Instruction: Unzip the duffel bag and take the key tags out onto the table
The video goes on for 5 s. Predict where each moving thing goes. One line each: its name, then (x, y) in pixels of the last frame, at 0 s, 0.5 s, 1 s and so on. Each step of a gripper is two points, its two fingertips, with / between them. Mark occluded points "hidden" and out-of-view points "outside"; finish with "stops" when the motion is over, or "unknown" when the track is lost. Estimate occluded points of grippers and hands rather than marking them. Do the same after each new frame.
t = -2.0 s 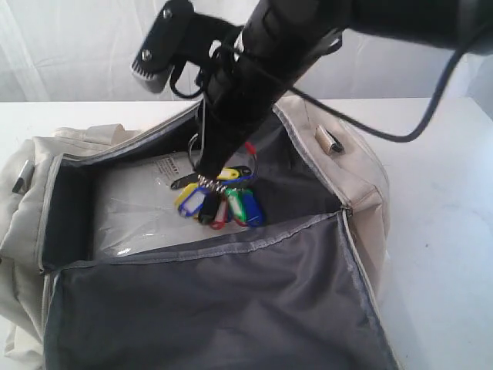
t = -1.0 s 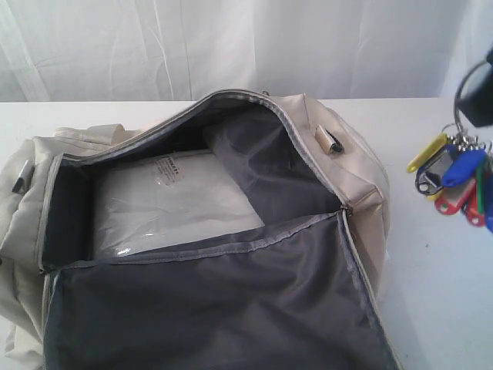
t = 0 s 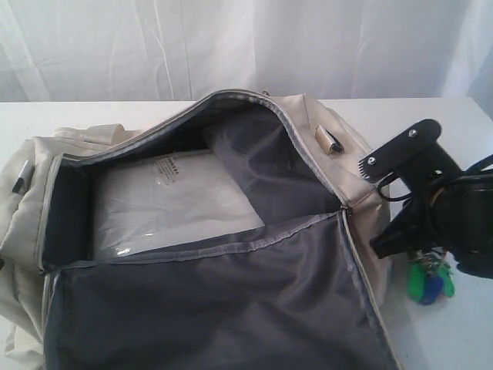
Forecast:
ring of colorful key tags: (430, 276) (424, 277) (418, 279) stops
robot's left gripper: outside outside outside outside/(0, 283) outside/(0, 283) outside outside outside outside outside outside
robot's right gripper: (422, 211)/(436, 203) (375, 232)/(388, 225) (383, 200)/(421, 187) outside outside stops

